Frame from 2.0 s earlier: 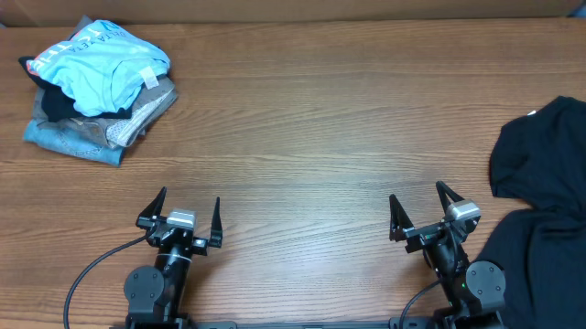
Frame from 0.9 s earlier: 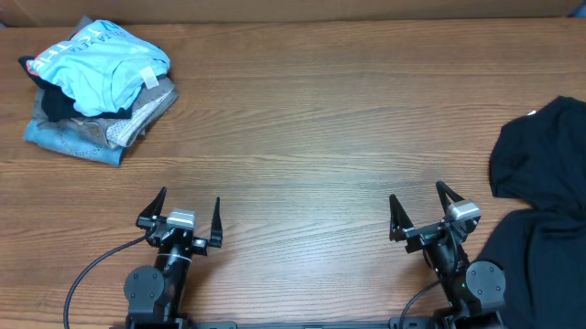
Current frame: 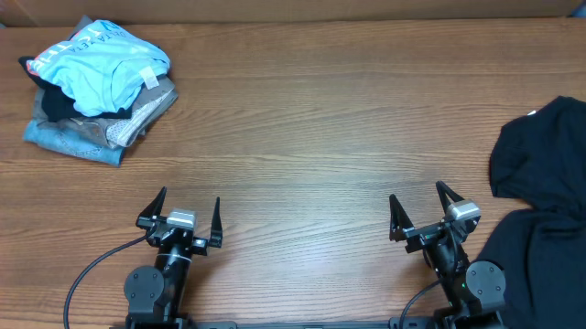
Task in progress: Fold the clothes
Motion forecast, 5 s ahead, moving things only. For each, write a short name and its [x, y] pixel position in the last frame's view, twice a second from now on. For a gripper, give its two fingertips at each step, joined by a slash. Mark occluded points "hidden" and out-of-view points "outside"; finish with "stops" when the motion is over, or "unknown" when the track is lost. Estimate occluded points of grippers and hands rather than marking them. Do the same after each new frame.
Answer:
black t-shirt: [548, 219] [548, 219] [548, 219] [548, 219] [548, 219] [548, 219] [548, 219] [548, 219] [548, 219] [548, 219] [536, 216]
robot's left gripper: [167, 189]/[217, 198] [167, 189]/[217, 198] [167, 189]/[217, 198] [167, 189]/[217, 198] [168, 190]/[218, 199] [168, 189]/[217, 199] [183, 182]/[231, 199] [162, 151]/[217, 163] [185, 134]/[231, 136] [197, 141]/[240, 139] [197, 139]/[240, 138]
robot's right gripper: [393, 195]/[437, 183] [393, 195]/[437, 183] [393, 195]/[437, 183] [393, 195]/[437, 183] [393, 195]/[437, 183] [393, 195]/[438, 182] [389, 205]/[428, 193] [387, 156]/[431, 155] [441, 104]/[478, 131] [492, 148]/[518, 178] [473, 155]/[473, 155]

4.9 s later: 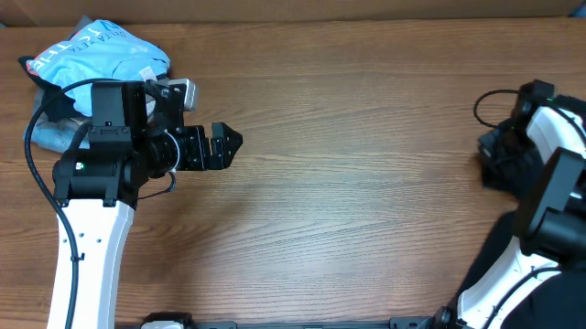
black t-shirt: [548, 219] [491, 202] [435, 186] [401, 175] [400, 175] [380, 171] [318, 155] [317, 155] [320, 154] [334, 148] [344, 144]
robot's left gripper: [197, 140]/[240, 138] [176, 125]/[224, 123] [137, 93]/[196, 94] [251, 105]/[279, 114] [279, 112]/[308, 122] [273, 113]/[273, 113] [193, 97]/[206, 95] [169, 55]/[205, 52] [134, 70]/[185, 67] [132, 93]/[191, 99] [197, 153]/[242, 157]
robot's right gripper: [486, 163]/[488, 165] [334, 148]/[335, 149] [284, 166]/[298, 160] [421, 82]/[463, 94] [429, 115]/[471, 130] [424, 123]/[470, 141] [404, 127]/[439, 142] [432, 140]/[455, 155] [447, 136]/[450, 138] [485, 107]/[494, 120] [482, 104]/[494, 119]

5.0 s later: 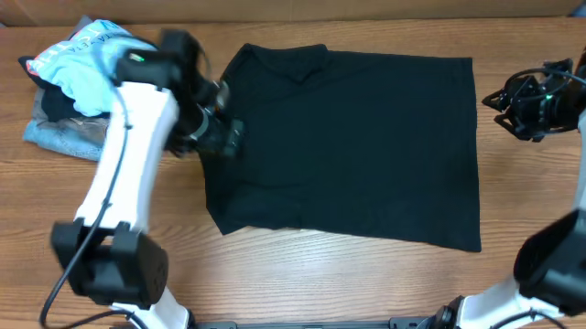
robot's left gripper: [197, 153]/[242, 157] [216, 235]/[251, 232] [219, 242]/[244, 238] [206, 230]/[234, 225] [215, 230]/[225, 228] [221, 228]/[222, 228] [221, 229]/[221, 229] [216, 237]/[216, 237] [208, 216]/[208, 216] stops
robot's right gripper: [482, 104]/[494, 119] [473, 126]/[487, 142] [456, 165]/[470, 182] [459, 187]/[473, 206] [452, 206]/[466, 226] [457, 227]/[459, 230] [456, 233]/[462, 242] [463, 242]/[463, 243] [463, 217]/[473, 232] [445, 240]/[451, 252] [453, 247]/[453, 248]

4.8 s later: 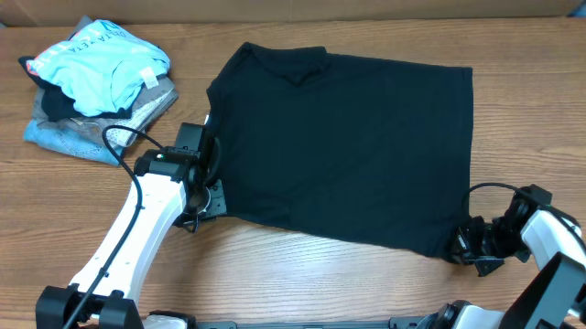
black t-shirt: [342, 149] [342, 149] [342, 149] [342, 149] [342, 145] [342, 132] [342, 127] [341, 126] [341, 126] [339, 126] [337, 131]
robot's left gripper: [207, 215]/[207, 215] [206, 219]/[207, 219] [207, 215]/[208, 215] [208, 214]/[208, 214] [207, 217]/[207, 217] [213, 178]/[213, 178] [211, 159]/[211, 159] [199, 165]/[229, 160] [186, 161]/[230, 155] [193, 170]/[228, 165] [211, 173]/[212, 173]
robot's right gripper: [447, 252]/[447, 252] [470, 228]/[471, 229] [443, 242]/[454, 261] [447, 257]/[447, 257] [465, 240]/[465, 240] [473, 201]/[473, 202] [466, 175]/[466, 175] [462, 138]/[470, 160] [461, 173]/[475, 199] [455, 184]/[469, 207] [451, 197]/[451, 197]

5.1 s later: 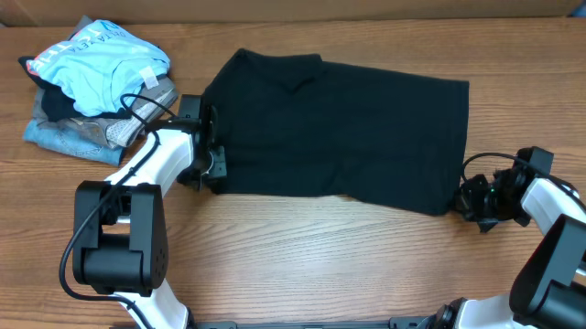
black t-shirt: [336, 133] [335, 168] [334, 175] [334, 175] [334, 175] [334, 175] [334, 175] [334, 175] [333, 176] [331, 181] [329, 190]
robot's left gripper: [211, 178]/[211, 178] [194, 226]/[213, 223] [203, 157]/[245, 150] [222, 88]/[255, 86] [230, 89]/[254, 87] [244, 96]/[244, 96] [246, 90]/[246, 90] [248, 92]/[248, 92] [249, 95]/[249, 95] [233, 90]/[233, 90] [220, 131]/[220, 131]
robot's right gripper: [449, 206]/[449, 207] [470, 229]/[478, 241] [486, 156]/[499, 178] [478, 133]/[491, 153] [455, 138]/[470, 157] [467, 116]/[484, 134] [464, 114]/[482, 130] [461, 108]/[476, 119] [459, 119]/[459, 119] [477, 116]/[477, 116] [470, 168]/[470, 168]

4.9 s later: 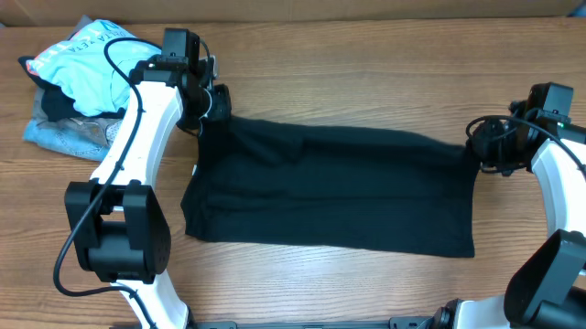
black t-shirt: [330, 186] [327, 198] [326, 204] [325, 203] [342, 199] [366, 192] [345, 195] [344, 196] [345, 197] [345, 200] [335, 201]
robot's left gripper: [223, 119]/[223, 119] [216, 162]/[216, 162] [200, 189]/[222, 185] [196, 168]/[221, 165] [190, 140]/[218, 137] [178, 144]/[205, 139] [178, 145]/[205, 140] [180, 147]/[213, 140] [217, 176]/[250, 168] [258, 201]/[291, 195] [267, 224]/[267, 224]
robot's right gripper: [469, 150]/[469, 150] [476, 192]/[476, 192] [468, 186]/[500, 216] [453, 210]/[476, 236] [460, 213]/[460, 214] [473, 160]/[473, 160] [399, 181]/[399, 181] [381, 198]/[397, 201] [375, 171]/[398, 175] [391, 165]/[416, 173] [391, 165]/[416, 173]

